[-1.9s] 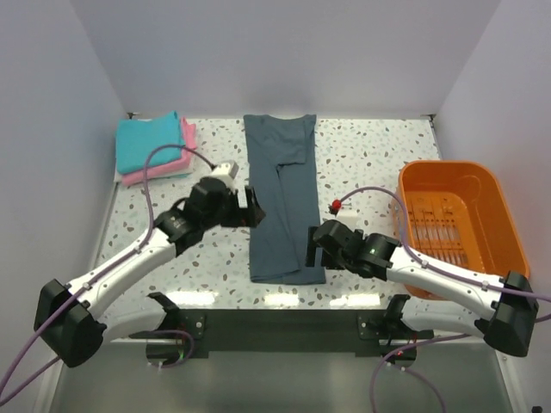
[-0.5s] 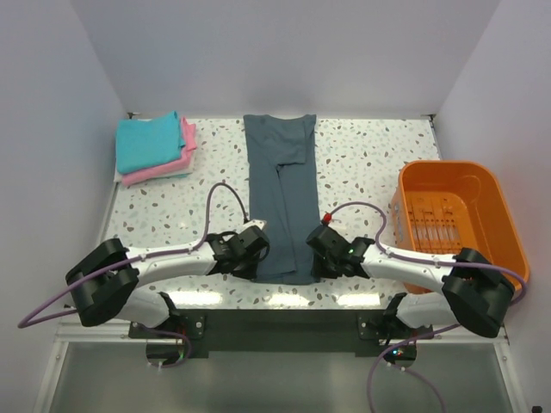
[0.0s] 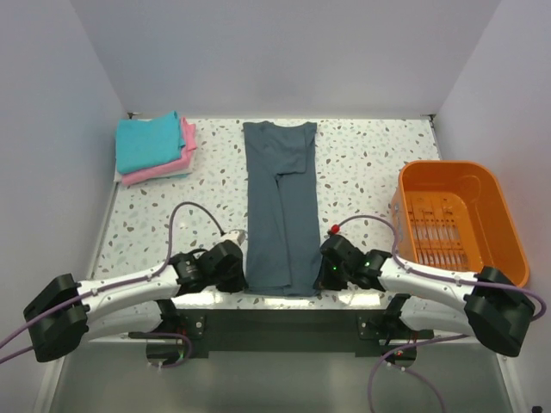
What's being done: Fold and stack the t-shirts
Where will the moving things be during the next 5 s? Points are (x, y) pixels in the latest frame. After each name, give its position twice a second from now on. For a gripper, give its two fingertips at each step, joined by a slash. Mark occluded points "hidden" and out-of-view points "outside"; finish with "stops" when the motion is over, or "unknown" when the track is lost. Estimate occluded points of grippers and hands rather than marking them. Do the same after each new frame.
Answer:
dark blue-grey t-shirt: (282, 208) (282, 212) (282, 195) (281, 184) stops
robot's left gripper: (246, 286)/(246, 286) (250, 281)/(250, 281) (250, 232)/(250, 232) (250, 195)/(250, 195) (254, 182)/(254, 182) (234, 182)/(260, 177) (213, 216)/(240, 209) (205, 223)/(232, 216) (219, 228)/(245, 222) (243, 229)/(251, 227) (253, 227)/(253, 227)
robot's right gripper: (315, 287)/(316, 287) (317, 289)/(317, 289) (308, 234)/(309, 235) (307, 202)/(308, 202) (307, 192)/(308, 193) (298, 181)/(322, 189) (273, 209)/(299, 210) (266, 182)/(291, 181) (289, 172)/(316, 171) (316, 235)/(333, 238) (310, 230)/(315, 232)

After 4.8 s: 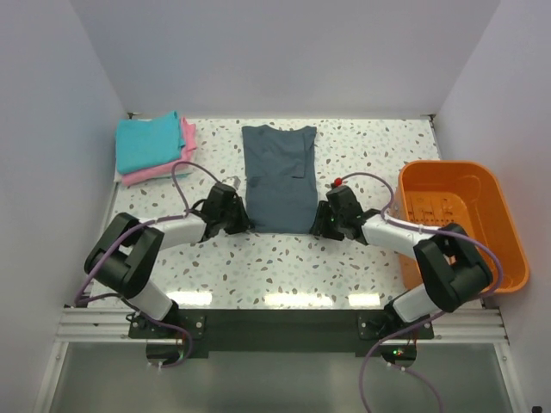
dark blue-grey t-shirt: (281, 180) (277, 184) (279, 212) (277, 204) (275, 195) (272, 191) (273, 189) (273, 189) (273, 188) (259, 179) (225, 159)
robot's left gripper: (252, 226)/(253, 226) (251, 234)/(251, 234) (256, 259)/(256, 259) (246, 216)/(246, 216) (240, 183)/(240, 183) (245, 161)/(245, 161) (240, 157)/(262, 151) (238, 170)/(260, 171) (241, 173)/(257, 177) (239, 168)/(240, 169) (204, 138)/(205, 138)
robot's right gripper: (311, 232)/(321, 234) (310, 232)/(310, 232) (328, 259)/(328, 259) (317, 209)/(317, 209) (309, 181)/(309, 181) (307, 172)/(307, 172) (298, 160)/(319, 168) (312, 182)/(334, 189) (321, 213)/(343, 220) (329, 224)/(352, 230) (339, 227)/(365, 232)

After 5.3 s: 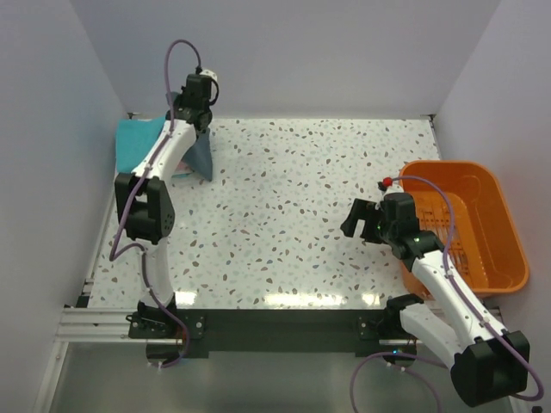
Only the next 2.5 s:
dark blue-grey t-shirt: (190, 138) (178, 121) (163, 129) (154, 135) (152, 139) (152, 142)
robot's left gripper: (180, 113)/(182, 114) (169, 94)/(170, 95) (134, 105)/(136, 105) (123, 120)/(124, 120) (112, 129)/(133, 128) (117, 114)/(146, 103)

